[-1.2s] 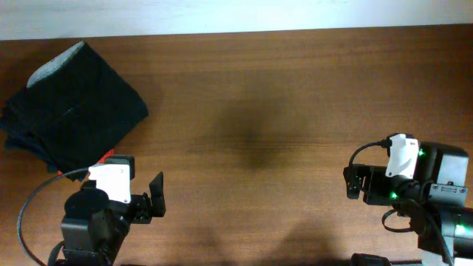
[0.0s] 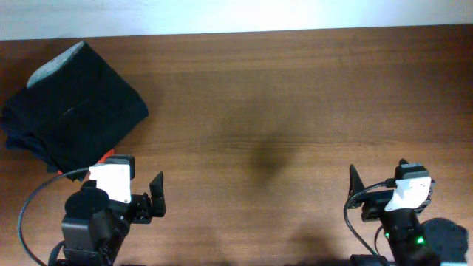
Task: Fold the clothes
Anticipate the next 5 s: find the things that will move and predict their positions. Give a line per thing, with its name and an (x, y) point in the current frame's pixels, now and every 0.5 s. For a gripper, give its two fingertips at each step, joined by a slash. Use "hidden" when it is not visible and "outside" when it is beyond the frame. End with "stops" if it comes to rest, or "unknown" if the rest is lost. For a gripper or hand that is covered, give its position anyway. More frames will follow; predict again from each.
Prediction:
robot's left gripper: (116, 174)/(161, 175) (116, 174)/(161, 175) (116, 174)/(161, 175) (116, 174)/(161, 175) (116, 174)/(161, 175) (116, 174)/(161, 175) (109, 174)/(152, 170) (119, 169)/(159, 166) stops
robot's right gripper: (353, 166)/(400, 160) (338, 159)/(381, 153) (329, 165)/(369, 157) (337, 162)/(377, 159) (342, 160)/(382, 160) stops

